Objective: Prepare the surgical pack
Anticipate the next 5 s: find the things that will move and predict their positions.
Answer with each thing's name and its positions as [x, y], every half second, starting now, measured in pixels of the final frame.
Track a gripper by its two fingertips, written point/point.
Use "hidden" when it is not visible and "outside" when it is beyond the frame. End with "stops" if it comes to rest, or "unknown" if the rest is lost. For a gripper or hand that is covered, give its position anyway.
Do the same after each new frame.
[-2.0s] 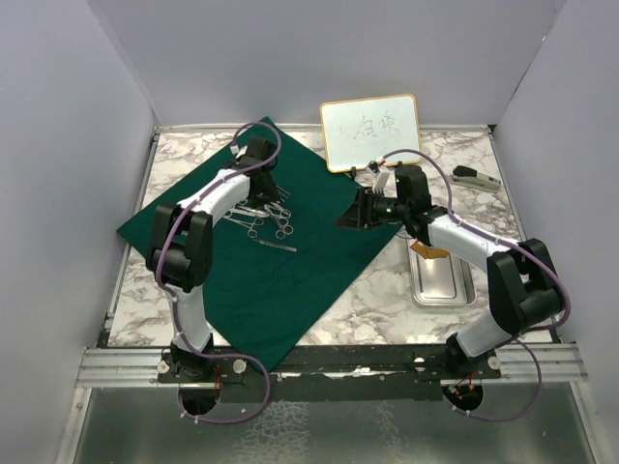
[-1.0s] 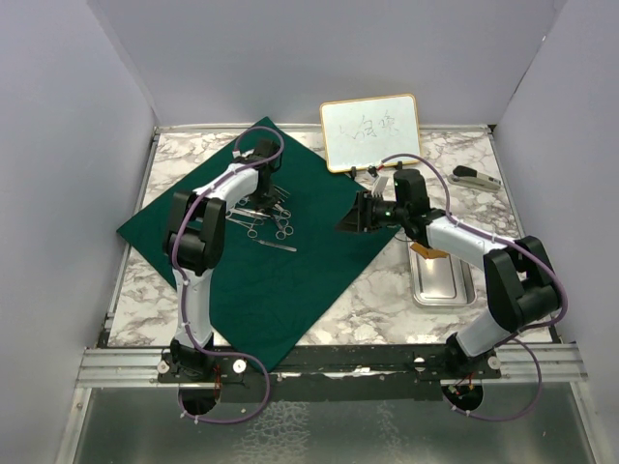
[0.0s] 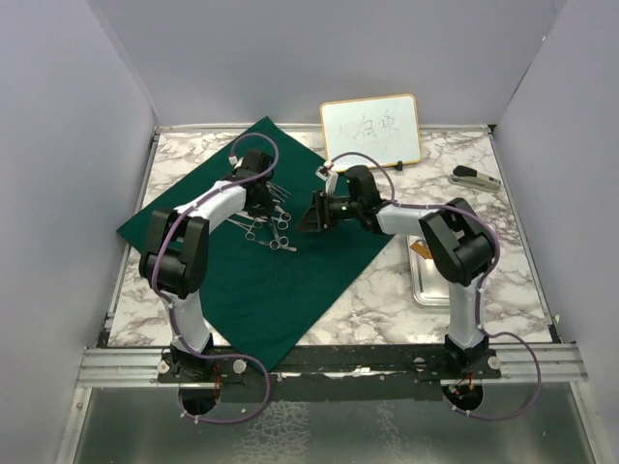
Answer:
short steel scissors: [275, 231] [279, 230] [292, 238] [376, 228] [428, 264] [425, 270] [422, 276] [419, 280] stops
robot's left gripper: [267, 212]/[269, 212] [270, 208]/[272, 208] [268, 213]/[281, 209] [257, 176]/[283, 176] [255, 190]/[280, 192] [253, 185]/[278, 188] [252, 185]/[277, 188] [246, 184]/[272, 186] [236, 203]/[252, 197] [251, 195]/[261, 186] [257, 200]/[262, 194]
robot's right gripper: [294, 230]/[300, 228] [274, 231]/[276, 231] [284, 237]/[284, 237] [378, 223]/[379, 224] [430, 257]/[432, 257] [422, 273]/[424, 273] [415, 278]/[419, 278] [412, 240]/[425, 243] [359, 221]/[368, 220] [358, 227]/[368, 225] [358, 226]/[367, 224]

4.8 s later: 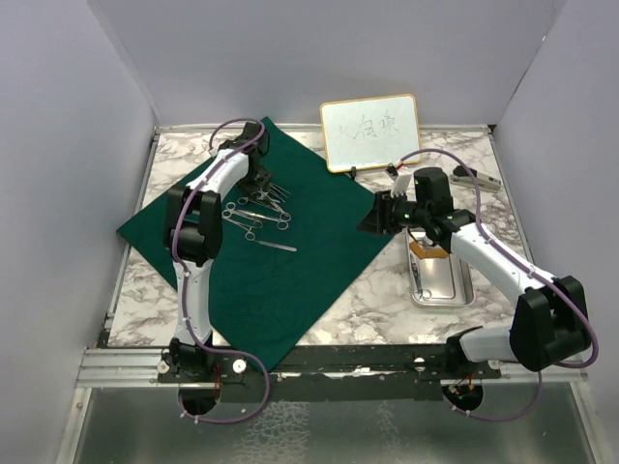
slim steel hemostat: [261, 202] [261, 201] [260, 200] [257, 202] [255, 204] [255, 204] [255, 204] [255, 204] [258, 208] [273, 226] [284, 240]
robot's left gripper: [254, 197]/[262, 188] [258, 200]/[261, 195] [259, 198]/[259, 198] [260, 202]/[260, 202] [253, 196]/[259, 188] [256, 205]/[259, 200] [255, 205]/[255, 204] [252, 202]/[253, 201] [255, 197]/[255, 197] [274, 216]/[274, 216] [285, 238]/[285, 238]
robot's right gripper: [358, 227]/[367, 224] [358, 226]/[367, 224] [358, 226]/[367, 224] [355, 227]/[363, 225] [351, 228]/[359, 226] [352, 229]/[359, 227] [352, 229]/[359, 227] [352, 229]/[359, 227] [346, 229]/[352, 226] [317, 241]/[320, 227] [290, 263]/[284, 249]

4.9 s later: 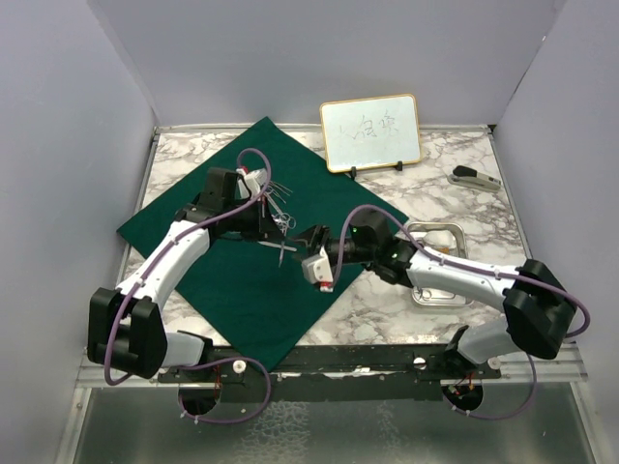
slim steel hemostat: [283, 238] [287, 247] [289, 257] [334, 262] [389, 266] [424, 266] [427, 267] [427, 278] stops
robot's left gripper: [284, 237]/[284, 237] [287, 246]/[287, 246] [290, 253]/[290, 253] [263, 203]/[287, 205] [251, 199]/[277, 199] [252, 208]/[277, 209] [254, 207]/[278, 209] [254, 207]/[278, 209] [251, 212]/[275, 210] [237, 226]/[252, 217] [269, 215]/[279, 203]
robot's right gripper: [292, 256]/[288, 240] [291, 270]/[281, 261] [281, 265]/[280, 265] [305, 257]/[305, 255] [414, 237]/[416, 237] [423, 270]/[424, 270] [428, 259]/[430, 259] [427, 269]/[432, 268] [405, 224]/[424, 226] [373, 219]/[386, 218] [372, 219]/[386, 216]

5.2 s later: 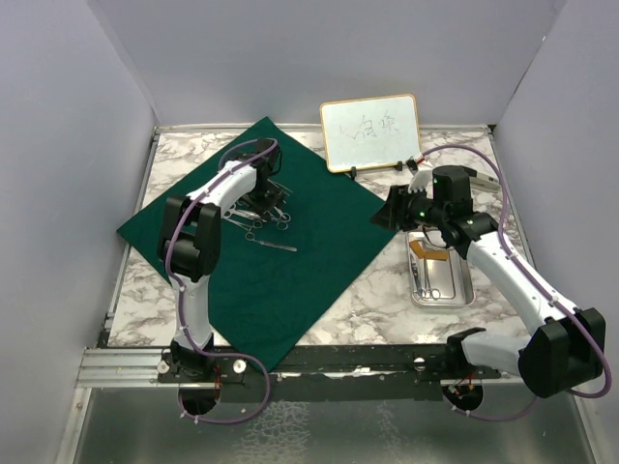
long steel needle holder: [264, 216] [264, 216] [264, 216] [263, 215] [263, 214] [270, 213] [295, 213] [316, 244] [319, 263] stops
robot's left gripper: [270, 217]/[277, 208] [270, 221]/[274, 216] [271, 221]/[272, 219] [271, 219]/[272, 219] [270, 221]/[271, 220] [281, 213]/[281, 212] [300, 219]/[301, 219] [312, 219]/[312, 219] [296, 240]/[308, 238] [306, 257]/[317, 250] [312, 257]/[318, 254]
robot's right gripper: [372, 218]/[385, 216] [373, 218]/[386, 216] [373, 218]/[386, 216] [373, 218]/[386, 216] [373, 218]/[385, 216] [360, 217]/[371, 214] [330, 215]/[331, 211] [308, 211]/[304, 207] [343, 192]/[351, 193] [355, 207]/[367, 207] [358, 210]/[370, 209]

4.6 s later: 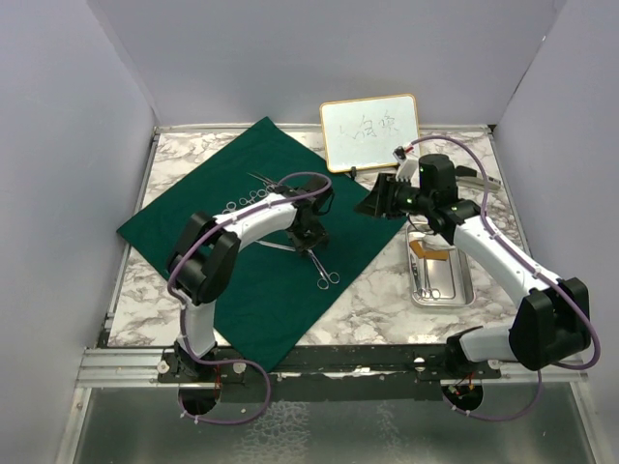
robot's right gripper: [356, 209]/[367, 208] [358, 211]/[370, 210] [359, 214]/[372, 213] [360, 217]/[372, 216] [348, 236]/[357, 236] [329, 264]/[335, 265] [320, 268]/[326, 268] [332, 251]/[338, 250] [332, 257]/[338, 256] [325, 259]/[332, 258] [329, 264]/[336, 264]

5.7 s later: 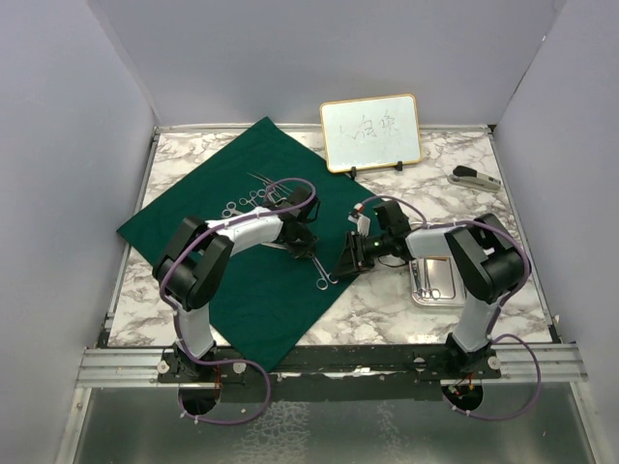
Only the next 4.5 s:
long steel needle holder: [318, 265] [318, 263] [349, 257] [410, 265] [426, 276] stops
robot's left gripper: [311, 255]/[311, 255] [310, 255]/[310, 255] [294, 195]/[307, 189] [288, 185]/[301, 184] [289, 195]/[304, 197] [284, 193]/[299, 195] [279, 193]/[296, 196] [249, 195]/[268, 193] [260, 190]/[272, 186] [252, 180]/[260, 173]
robot's right gripper: [332, 273]/[336, 275] [329, 274]/[329, 274] [350, 256]/[351, 256] [430, 276]/[432, 277] [430, 269]/[431, 269] [423, 271]/[424, 271] [424, 277]/[437, 280] [386, 227]/[405, 230] [367, 225]/[382, 223] [367, 232]/[382, 230]

